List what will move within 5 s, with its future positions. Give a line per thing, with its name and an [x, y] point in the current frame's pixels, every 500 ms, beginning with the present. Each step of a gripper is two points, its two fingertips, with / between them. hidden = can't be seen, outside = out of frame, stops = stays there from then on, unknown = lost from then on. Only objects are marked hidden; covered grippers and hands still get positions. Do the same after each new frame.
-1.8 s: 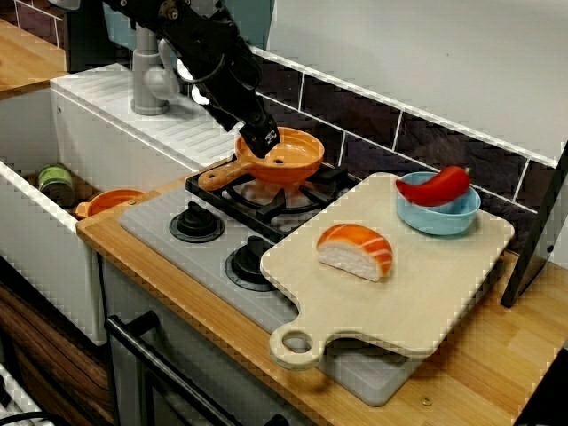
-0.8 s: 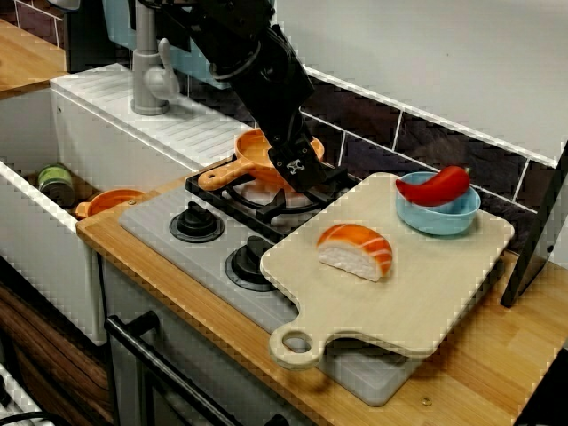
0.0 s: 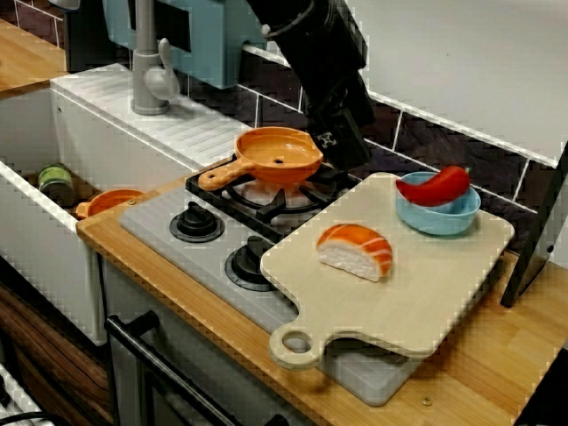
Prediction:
black robot gripper: [356, 164]/[362, 122] [359, 205]/[379, 159] [369, 241]/[390, 182] [374, 239]/[396, 179] [374, 236]/[399, 179] [364, 233]/[392, 177] [357, 229]/[385, 175] [351, 241]/[379, 186] [345, 255]/[374, 201] [350, 274]/[377, 219] [357, 282]/[381, 231]

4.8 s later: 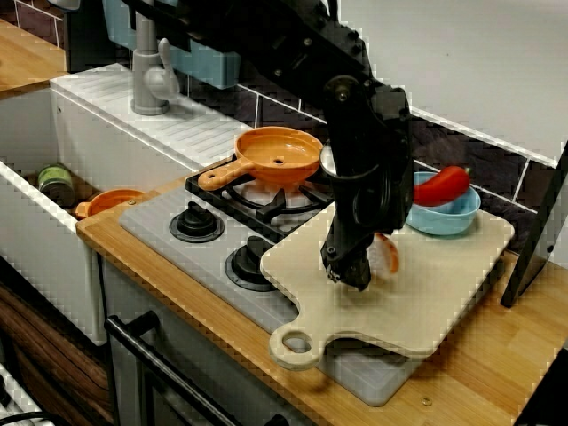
salmon sushi piece: [362, 249] [360, 248] [358, 247] [352, 188] [335, 125] [297, 86] [274, 88] [272, 108] [277, 113] [274, 127] [272, 142]
black robot gripper: [357, 286]/[383, 231] [357, 276]/[377, 232] [358, 267]/[371, 233] [354, 207]/[366, 172] [335, 145]/[344, 113] [300, 103]/[303, 75] [278, 104]/[276, 78] [274, 125]/[273, 99] [280, 131]/[278, 104] [277, 144]/[275, 118] [274, 157]/[272, 131]

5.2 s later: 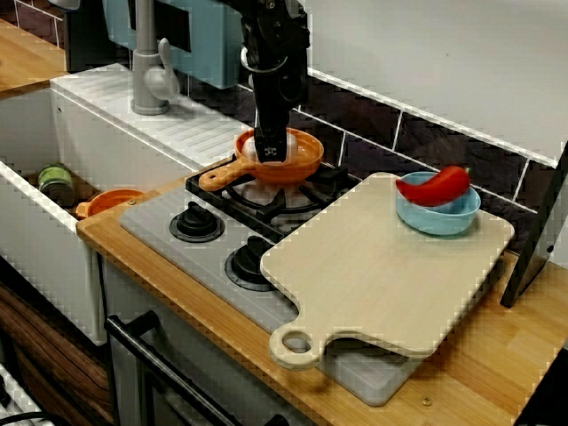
black robot gripper: [272, 162]/[271, 136] [274, 165]/[272, 135] [287, 164]/[278, 130] [300, 163]/[285, 126] [313, 162]/[291, 122] [344, 162]/[318, 122] [374, 163]/[346, 123] [401, 166]/[369, 127] [423, 170]/[388, 134] [439, 178]/[402, 143] [451, 189]/[413, 154]

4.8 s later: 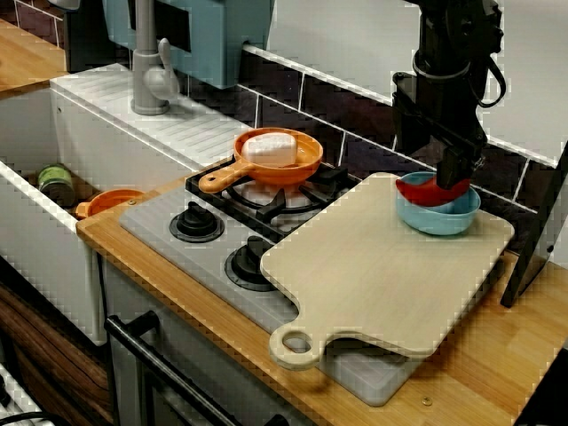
red chili pepper: [437, 188] [437, 188] [437, 188] [427, 180] [410, 160] [380, 146] [340, 135] [312, 153] [312, 182] [328, 208] [351, 229]
black robot gripper: [446, 186]/[408, 151] [456, 195]/[418, 159] [461, 208]/[425, 170] [447, 197]/[424, 172] [428, 177]/[406, 151] [397, 162]/[376, 136] [358, 152]/[336, 126] [329, 169]/[309, 142] [329, 201]/[310, 172] [345, 227]/[326, 197] [367, 248]/[347, 219]

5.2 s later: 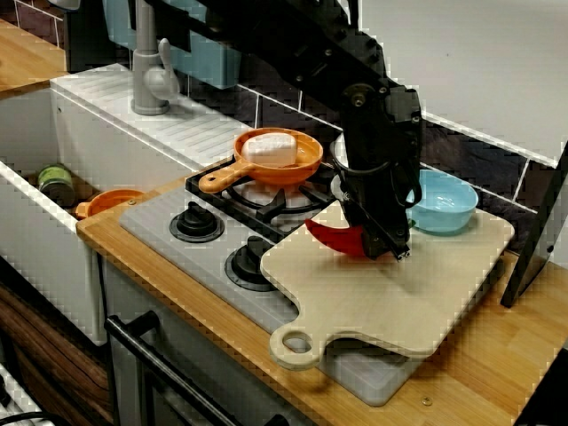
red chili pepper: [359, 238] [353, 233] [350, 230] stops
black robot gripper: [375, 256]/[355, 227] [368, 255]/[342, 216] [357, 243]/[328, 199] [335, 205]/[305, 165] [313, 168]/[283, 130] [297, 153]/[267, 118] [281, 145]/[252, 110] [266, 138]/[237, 104] [273, 143]/[245, 109] [278, 142]/[253, 109] [278, 140]/[254, 108]

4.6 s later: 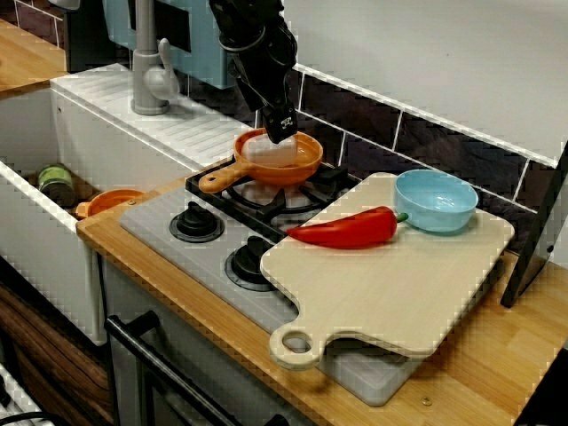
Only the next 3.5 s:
black robot gripper: [278, 141]/[254, 108] [278, 140]/[254, 108] [278, 138]/[255, 107] [279, 139]/[256, 108] [279, 149]/[257, 118] [285, 166]/[262, 133] [285, 165]/[265, 136] [283, 159]/[265, 132]

